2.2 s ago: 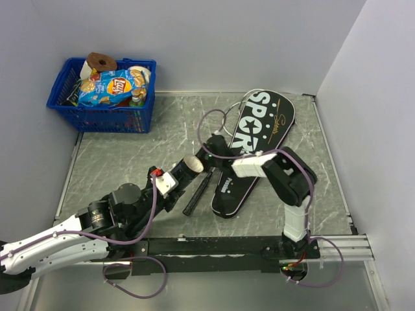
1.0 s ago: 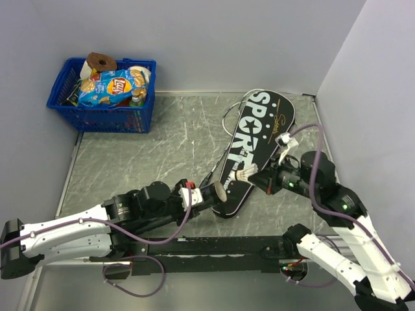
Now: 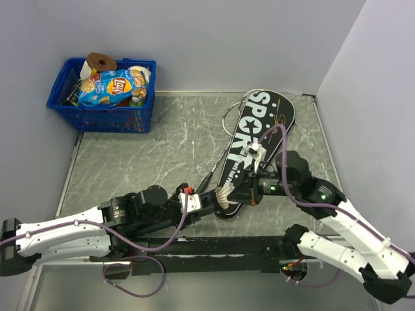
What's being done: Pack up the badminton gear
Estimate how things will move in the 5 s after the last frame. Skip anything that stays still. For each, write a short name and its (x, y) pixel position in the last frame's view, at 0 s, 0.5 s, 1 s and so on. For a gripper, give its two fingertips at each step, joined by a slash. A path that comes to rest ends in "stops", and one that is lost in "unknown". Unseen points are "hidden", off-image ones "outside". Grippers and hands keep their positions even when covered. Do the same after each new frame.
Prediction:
clear plastic tube lid: hidden hidden hidden hidden (278, 189) (278, 189) (278, 189) (277, 189) (276, 186) (275, 185) (265, 176)
robot's right gripper: (227, 197)/(227, 197) (207, 198)/(207, 198) (198, 198)/(198, 198) (208, 193)/(212, 190) (231, 171)/(240, 170) (260, 167)/(270, 173) (266, 175)/(275, 181) (268, 181)/(273, 184) (270, 181)/(270, 181) (270, 181)/(270, 181) (265, 172)/(265, 172)

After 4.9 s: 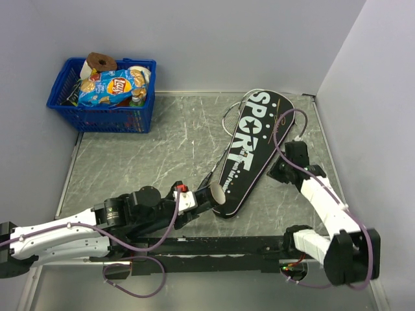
clear plastic tube lid: (270, 176) (252, 175) (237, 183) (226, 192) (221, 196) (220, 197) (218, 199) (216, 200) (213, 198) stops
robot's right gripper: (268, 174)/(268, 174) (249, 169)/(249, 169) (232, 183)/(232, 183) (225, 194)/(225, 194) (219, 199)/(219, 199) (217, 202)/(217, 202) (215, 205)/(215, 203) (209, 206)/(210, 202) (203, 196)/(205, 193) (206, 187)/(208, 185) (210, 190)/(210, 190)

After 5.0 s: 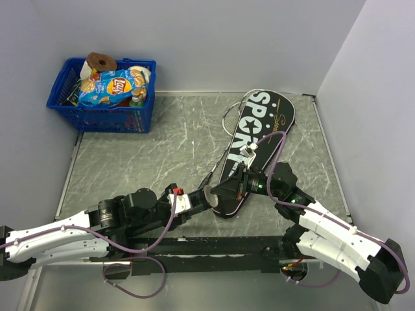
black shuttlecock tube: (160, 217) (161, 218) (163, 207) (165, 196) (138, 177) (118, 179) (106, 183) (105, 184) (101, 185) stops
clear plastic tube lid: (211, 196) (211, 200) (209, 180) (207, 161) (171, 133) hidden hidden hidden hidden (109, 141) (110, 141)
robot's left gripper: (186, 199)/(191, 217) (187, 200)/(192, 219) (184, 200)/(189, 218) (181, 169)/(193, 184) (148, 146)/(162, 156) (117, 151)/(133, 157) (101, 159)/(116, 163) (100, 161)/(120, 166) (99, 151)/(120, 154) (144, 135)/(167, 141) (164, 160)/(184, 168)
robot's right gripper: (210, 190)/(210, 190) (213, 196)/(213, 196) (212, 207)/(212, 207) (237, 173)/(237, 173) (243, 179)/(243, 179) (230, 190)/(230, 190) (230, 195)/(230, 195) (229, 199)/(232, 198) (228, 199)/(232, 198) (232, 181)/(242, 182) (249, 164)/(259, 169)

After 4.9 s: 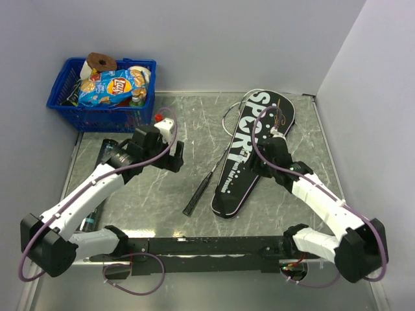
black SPORT racket bag: (253, 150) (253, 150) (253, 150) (253, 150) (252, 149) (249, 145) (226, 142) (196, 152) (176, 160) stops
white badminton racket: (250, 149) (250, 149) (250, 149) (250, 149) (250, 149) (250, 149) (246, 147) (245, 140) (244, 136) stops
robot's left gripper: (162, 155)/(182, 163) (161, 164)/(179, 172) (160, 170)/(179, 178) (158, 169)/(177, 176) (158, 169)/(177, 176) (157, 169)/(176, 176) (154, 167)/(174, 174) (154, 167)/(174, 174) (155, 168)/(175, 174) (165, 167)/(186, 174) (169, 178)/(189, 186)
robot's right gripper: (245, 165)/(256, 168) (246, 169)/(255, 175) (253, 166)/(262, 173) (252, 175)/(262, 185) (253, 177)/(253, 177) (250, 161)/(250, 161) (219, 148)/(219, 148) (195, 162)/(195, 162) (180, 175)/(188, 178) (216, 165)/(227, 169) (233, 178)/(244, 181)

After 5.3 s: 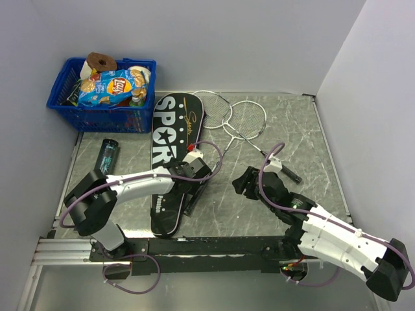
white badminton racket: (244, 136) (244, 136) (244, 136) (243, 137) (243, 138) (243, 139) (242, 139) (242, 139) (239, 141) (237, 146) (237, 151)
robot's left gripper: (169, 179)/(188, 186) (173, 185)/(189, 193) (175, 185)/(185, 190) (179, 187)/(179, 187) (177, 177)/(177, 177) (174, 170)/(174, 170) (170, 163)/(170, 163) stops
robot's right gripper: (234, 182)/(245, 185) (232, 184)/(244, 187) (231, 185)/(242, 188) (231, 186)/(242, 189) (241, 168)/(253, 172) (247, 145)/(261, 147) (242, 145)/(254, 145) (240, 141)/(251, 141) (243, 146)/(249, 146) (240, 149)/(240, 149) (241, 153)/(241, 153)

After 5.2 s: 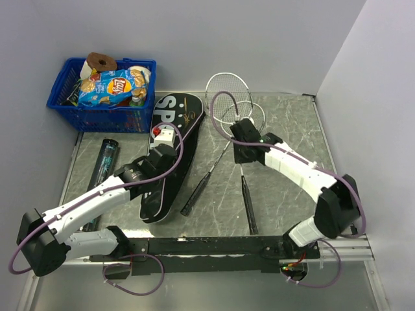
white badminton racket: (237, 153) (234, 183) (224, 197) (209, 197) (195, 177) (191, 168) (191, 168) (191, 168) (191, 168) (190, 168) (182, 163)
robot's left gripper: (170, 164)/(170, 164) (169, 157)/(169, 157) (170, 156)/(170, 156) (176, 161)/(176, 161) (176, 179)/(176, 179) (176, 179)/(176, 179) (177, 179)/(177, 179) (178, 178)/(178, 178) (178, 178)/(178, 178) (178, 178)/(178, 178) (182, 182)/(182, 182)
robot's right gripper: (240, 159)/(240, 159) (236, 191)/(236, 191) (228, 205)/(228, 205) (207, 201)/(207, 201) (199, 175)/(199, 175) (190, 174)/(200, 173) (209, 198)/(219, 197) (207, 216)/(217, 215) (200, 222)/(209, 220) (201, 223)/(205, 223) (187, 211)/(191, 210)

